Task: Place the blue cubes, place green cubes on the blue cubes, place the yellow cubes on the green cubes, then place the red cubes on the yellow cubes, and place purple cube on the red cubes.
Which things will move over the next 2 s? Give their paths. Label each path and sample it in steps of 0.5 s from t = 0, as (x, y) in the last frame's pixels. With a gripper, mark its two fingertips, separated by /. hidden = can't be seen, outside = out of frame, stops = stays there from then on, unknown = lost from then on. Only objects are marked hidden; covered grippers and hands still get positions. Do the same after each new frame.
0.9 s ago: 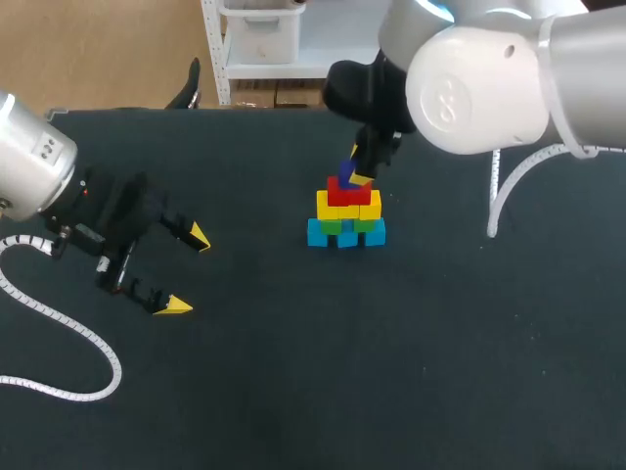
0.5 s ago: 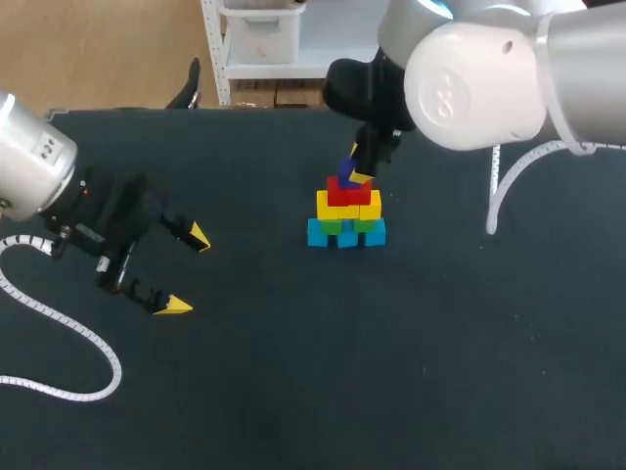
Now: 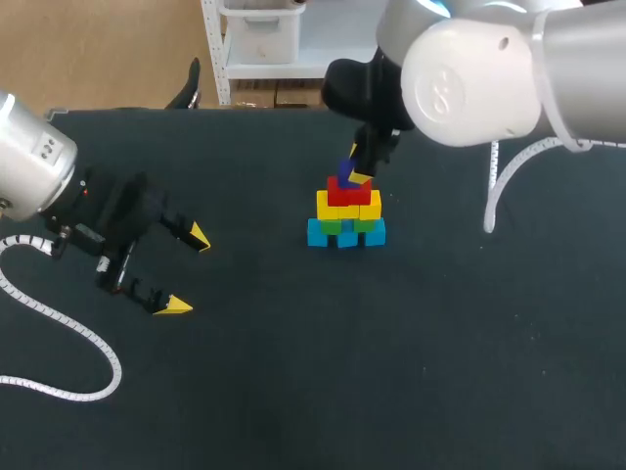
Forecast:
robot's right gripper: (357, 180)/(357, 164) (356, 181)/(356, 163) (356, 186)/(357, 148) (378, 176)/(384, 131) (432, 205)/(437, 163)

